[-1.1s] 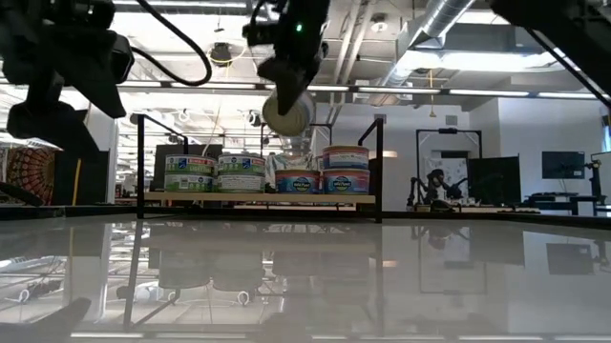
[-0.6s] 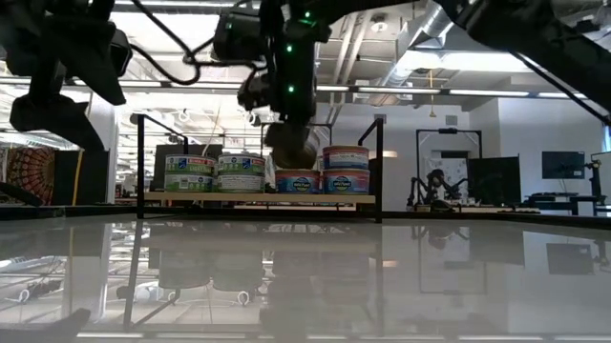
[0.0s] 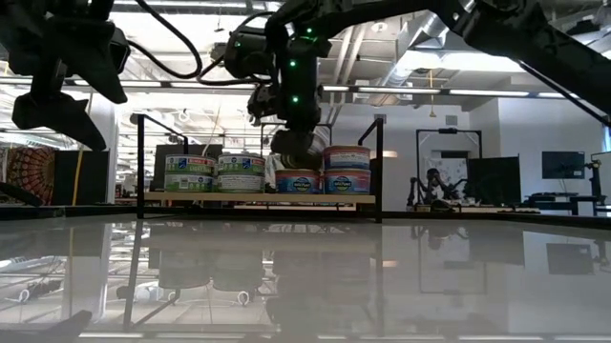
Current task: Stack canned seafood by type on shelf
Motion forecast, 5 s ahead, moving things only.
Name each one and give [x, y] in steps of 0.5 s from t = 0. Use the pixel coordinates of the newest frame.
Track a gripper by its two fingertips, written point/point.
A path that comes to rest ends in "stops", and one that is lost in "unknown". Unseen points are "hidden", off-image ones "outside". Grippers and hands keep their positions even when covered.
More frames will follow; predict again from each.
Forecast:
robot's left gripper: [105, 144]/[124, 102] [103, 146]/[121, 107] [101, 146]/[119, 106] [100, 146]/[119, 106] [100, 147]/[118, 107] [90, 158]/[87, 133] [160, 128]/[122, 107] [175, 133]/[145, 115] [159, 116]/[125, 92] [156, 113]/[123, 86] [155, 120]/[124, 91]
robot's right gripper: [300, 159]/[305, 145] [293, 163]/[300, 144] [292, 169]/[299, 151] [294, 165]/[303, 150] [290, 153]/[299, 138] [289, 102]/[304, 100] [318, 144]/[330, 148] [419, 167]/[419, 174] [428, 167]/[427, 178] [415, 181]/[411, 194] [486, 165]/[474, 183]

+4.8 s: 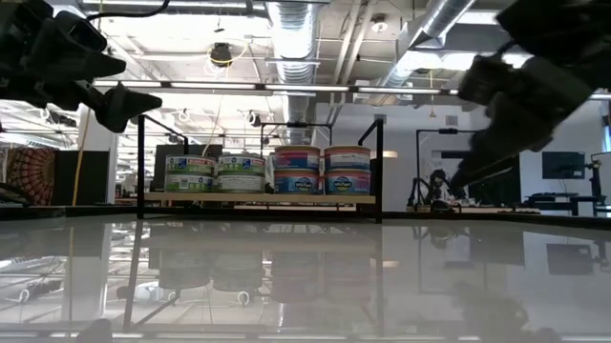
robot's right gripper: [454, 172]/[447, 187] [532, 182]/[516, 197] [553, 178]/[532, 192] [555, 188]/[536, 198] stops

